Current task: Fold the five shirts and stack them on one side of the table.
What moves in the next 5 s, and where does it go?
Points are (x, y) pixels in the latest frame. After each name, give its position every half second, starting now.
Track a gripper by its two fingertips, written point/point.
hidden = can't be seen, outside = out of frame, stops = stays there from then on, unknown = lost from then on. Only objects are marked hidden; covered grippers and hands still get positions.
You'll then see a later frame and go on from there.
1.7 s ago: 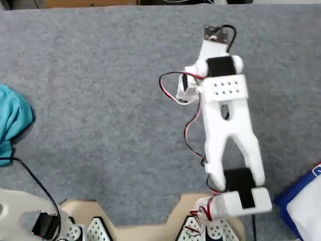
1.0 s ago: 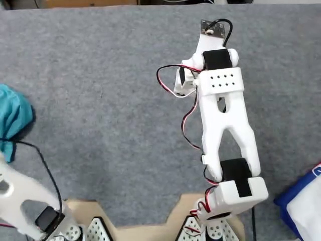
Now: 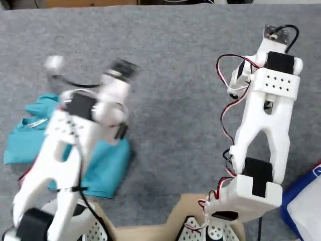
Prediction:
teal printed T-shirt: (70, 147) (73, 147) (77, 144) (87, 134) (105, 121) (145, 108) (154, 105) (149, 106) (143, 107) (137, 108) (137, 108)
left gripper: (103, 140)/(118, 143) (46, 137)/(59, 140) (4, 136)/(17, 137) (26, 138)/(39, 137) (45, 139)/(57, 136) (35, 138)/(53, 134) (9, 138)/(42, 132) (2, 141)/(31, 134) (1, 145)/(20, 137) (0, 148)/(11, 139) (0, 148)/(11, 139)
right gripper: (255, 100)/(233, 96) (171, 103)/(158, 103) (110, 102)/(103, 106) (137, 92)/(131, 94) (171, 83)/(165, 84) (222, 84)/(216, 83) (233, 79)/(227, 78) (197, 86)/(191, 86) (150, 97)/(144, 99) (119, 101)/(111, 105) (145, 82)/(129, 87)

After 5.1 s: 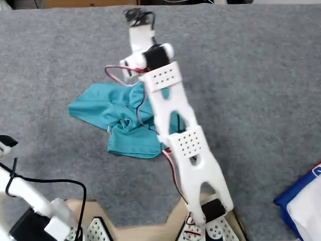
teal printed T-shirt: (137, 108) (138, 108) (140, 108) (143, 107) (148, 108) (159, 108) (168, 108) (169, 107) stops
left gripper: (0, 148)/(11, 139) (0, 150)/(10, 142) (0, 152)/(8, 144) (0, 154)/(5, 147) (0, 151)/(9, 143) (5, 140)/(32, 137) (49, 136)/(82, 139) (108, 137)/(131, 147) (120, 142)/(136, 158) (128, 145)/(137, 157) (130, 144)/(134, 149)
right gripper: (150, 78)/(133, 83) (111, 99)/(95, 106) (115, 95)/(103, 101) (130, 85)/(122, 89) (151, 83)/(145, 85) (193, 85)/(184, 86) (219, 89)/(206, 88) (219, 86)/(206, 85) (220, 85)/(208, 84) stops

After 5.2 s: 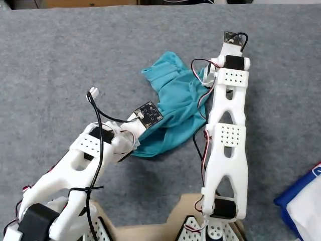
teal printed T-shirt: (171, 106) (155, 97) (114, 88) (71, 95) (70, 108) (68, 117) (68, 120) (68, 121) stops
left gripper: (130, 144)/(134, 148) (110, 103)/(114, 107) (65, 53)/(71, 56) (6, 15)/(15, 16) (5, 21)/(13, 24) (18, 54)/(24, 57) (17, 70)/(22, 73) (11, 82)/(17, 84) (6, 93)/(12, 95) (5, 95)/(11, 97) (6, 97)/(12, 98)
right gripper: (221, 85)/(209, 83) (221, 74)/(208, 73) (227, 47)/(211, 47) (246, 30)/(228, 30) (223, 55)/(207, 59) (156, 122)/(146, 133) (142, 129)/(133, 140) (138, 122)/(130, 132) (135, 115)/(127, 124) (122, 117)/(115, 124) (113, 117)/(107, 122)

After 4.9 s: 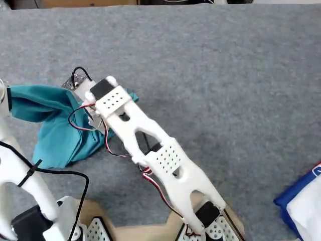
teal printed T-shirt: (68, 123) (76, 120) (92, 105) (91, 100) (84, 102) (81, 104) (81, 104) (79, 104) (78, 102) (78, 103) (76, 106)
left gripper: (5, 95)/(11, 97) (11, 103)/(17, 103) (19, 114)/(25, 114) (15, 121)/(19, 120) (3, 123)/(3, 121) (0, 126)/(0, 124) stops
right gripper: (109, 122)/(104, 126) (126, 100)/(120, 103) (142, 70)/(136, 72) (135, 71)/(127, 75) (123, 90)/(111, 97) (105, 118)/(95, 128) (100, 129)/(92, 138) (93, 131)/(88, 136) (96, 112)/(93, 118) (89, 110)/(88, 120) (76, 112)/(76, 128)

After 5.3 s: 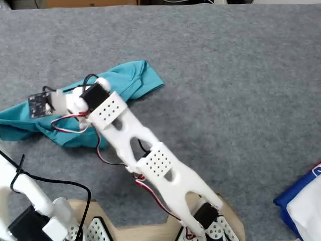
teal printed T-shirt: (77, 106) (77, 106) (77, 106) (77, 106) (77, 106) (77, 104) (78, 96) (96, 91) (129, 105) (162, 124) (181, 116)
left gripper: (0, 127)/(0, 125) (0, 127)/(0, 125) (0, 127)/(0, 125) (0, 126)/(0, 124) (0, 126)/(0, 124) (0, 126)/(0, 124) (0, 109)/(0, 107) (11, 87)/(15, 86) (12, 89)/(20, 90) (5, 103)/(14, 107) (8, 106)/(17, 111)
right gripper: (82, 109)/(83, 126) (95, 117)/(94, 132) (101, 125)/(100, 138) (98, 132)/(96, 141) (96, 133)/(94, 139) (95, 113)/(94, 119) (108, 66)/(105, 73) (178, 50)/(171, 58) (251, 57)/(240, 72) (296, 61)/(284, 83) (314, 34)/(300, 52)

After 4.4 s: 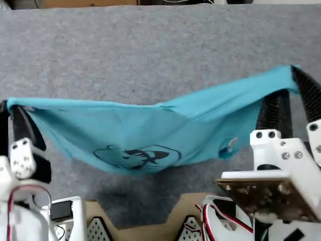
teal printed T-shirt: (158, 126) (177, 118) (182, 113) (168, 114) (154, 115) (145, 114) (142, 108) (138, 99) (136, 90) (138, 94) (139, 105)
left gripper: (5, 102)/(14, 106) (7, 106)/(17, 110) (14, 106)/(24, 111) (29, 100)/(37, 105) (43, 94)/(51, 99) (51, 88)/(58, 92) (51, 70)/(57, 73) (51, 46)/(58, 47) (52, 40)/(58, 41) (53, 48)/(60, 47) (55, 67)/(62, 66)
right gripper: (293, 67)/(281, 89) (310, 39)/(297, 58) (304, 26)/(291, 41) (261, 33)/(251, 44) (217, 41)/(211, 47) (192, 38)/(187, 42) (192, 28)/(187, 32) (189, 24)/(184, 28) (186, 14)/(181, 18) (194, 26)/(189, 30) (197, 48)/(193, 53)

